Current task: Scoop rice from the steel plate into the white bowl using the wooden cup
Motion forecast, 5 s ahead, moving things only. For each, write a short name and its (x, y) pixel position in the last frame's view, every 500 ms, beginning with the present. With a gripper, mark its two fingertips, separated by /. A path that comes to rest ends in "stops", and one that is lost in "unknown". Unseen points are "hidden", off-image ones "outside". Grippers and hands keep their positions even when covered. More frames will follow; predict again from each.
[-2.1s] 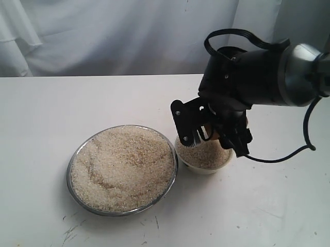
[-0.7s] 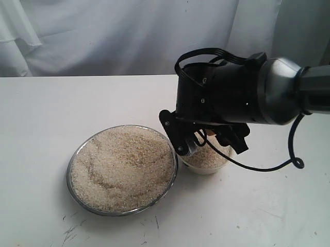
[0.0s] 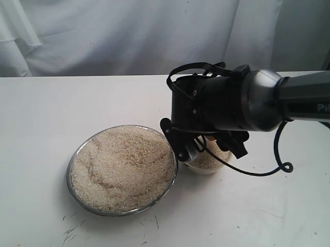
wooden cup: (221, 126) (206, 131) (172, 134) (160, 126) (152, 124) (150, 136) (145, 146) (141, 154) (137, 161) (135, 161) (134, 159)
robot's right gripper: (234, 132)/(214, 102) (217, 140)/(206, 106) (181, 149)/(175, 112) (161, 147)/(151, 114) (162, 122)/(144, 95) (165, 128)/(144, 105) (159, 135)/(138, 112) (153, 152)/(131, 129) (149, 160)/(128, 136) (147, 165)/(130, 138) (145, 167)/(131, 139)

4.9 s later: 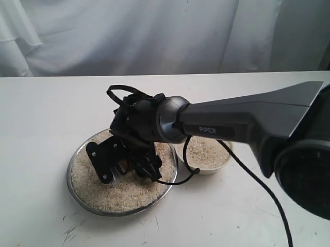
wooden cup: (134, 160) (132, 157) (130, 156) (129, 155) (129, 153) (124, 151) (125, 139) (127, 125) (147, 111) (184, 102) (217, 113)
robot's right gripper: (146, 167)/(131, 139) (142, 169)/(131, 140) (140, 170)/(133, 140) (134, 173)/(132, 143) (131, 171)/(131, 142) (122, 174)/(123, 144) (122, 172)/(123, 144) (124, 150)/(125, 123) (141, 130)/(140, 101) (183, 130)/(181, 101) (225, 139)/(222, 110)

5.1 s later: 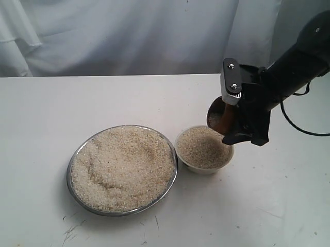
wooden cup: (224, 116) (224, 117) (224, 118) (224, 119) (225, 120) (225, 121) (226, 123) (227, 123) (228, 124) (230, 123) (232, 122)
robot's right gripper: (227, 141)/(224, 112) (234, 137)/(231, 106) (230, 136)/(225, 104) (232, 136)/(227, 104) (234, 140)/(226, 107) (233, 138)/(224, 105) (236, 138)/(226, 105) (236, 135)/(224, 102) (237, 136)/(222, 105) (238, 133)/(222, 102) (238, 132)/(221, 101)

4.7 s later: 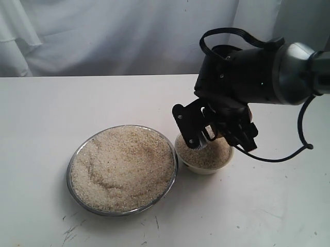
wooden cup: (231, 122) (232, 121) (233, 119) (232, 119) (232, 125) (217, 109) (230, 74) (251, 82) (257, 82) (244, 90) (241, 95)
robot's right gripper: (239, 133)/(222, 102) (242, 131)/(224, 100) (243, 129)/(223, 98) (242, 124)/(221, 93) (247, 131)/(227, 100) (223, 125)/(222, 90) (225, 94)/(247, 69) (234, 96)/(266, 83) (239, 88)/(272, 80) (229, 96)/(256, 85) (219, 110)/(242, 98)

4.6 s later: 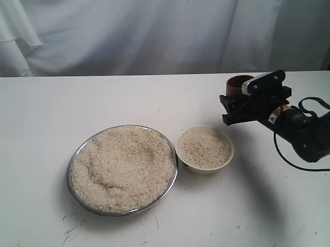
wooden cup: (241, 92) (241, 96) (240, 100) (240, 104) (241, 104) (226, 109) stops
robot's right gripper: (225, 98)/(251, 86) (218, 111)/(241, 100) (220, 104)/(243, 97) (222, 100)/(247, 97) (228, 89)/(253, 93) (213, 96)/(234, 99) (223, 48)/(242, 49) (261, 11)/(261, 11) (271, 25)/(271, 25) outside outside

